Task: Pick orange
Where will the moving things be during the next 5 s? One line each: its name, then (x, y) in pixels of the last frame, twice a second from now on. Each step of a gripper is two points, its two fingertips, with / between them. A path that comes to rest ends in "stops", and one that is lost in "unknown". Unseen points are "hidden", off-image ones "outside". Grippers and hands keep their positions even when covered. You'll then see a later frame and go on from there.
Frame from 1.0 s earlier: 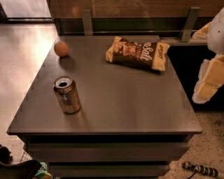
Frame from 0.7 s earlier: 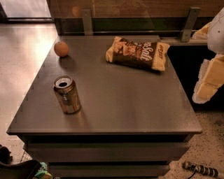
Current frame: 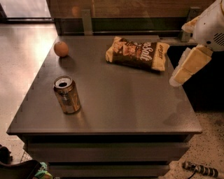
orange: (61, 49) (61, 49) (61, 49) (61, 49) (61, 49) (61, 49) (61, 49) (58, 50) (56, 51) (55, 50) (54, 49)
robot gripper: (173, 83)/(183, 28) (134, 50)/(157, 5) (107, 34)/(133, 1) (94, 36)/(118, 6) (72, 40)/(94, 13) (58, 49)/(78, 24) (54, 60)/(71, 36) (52, 59)/(64, 41) (50, 58)/(58, 45) (49, 57)/(57, 45) (48, 56)/(56, 43)

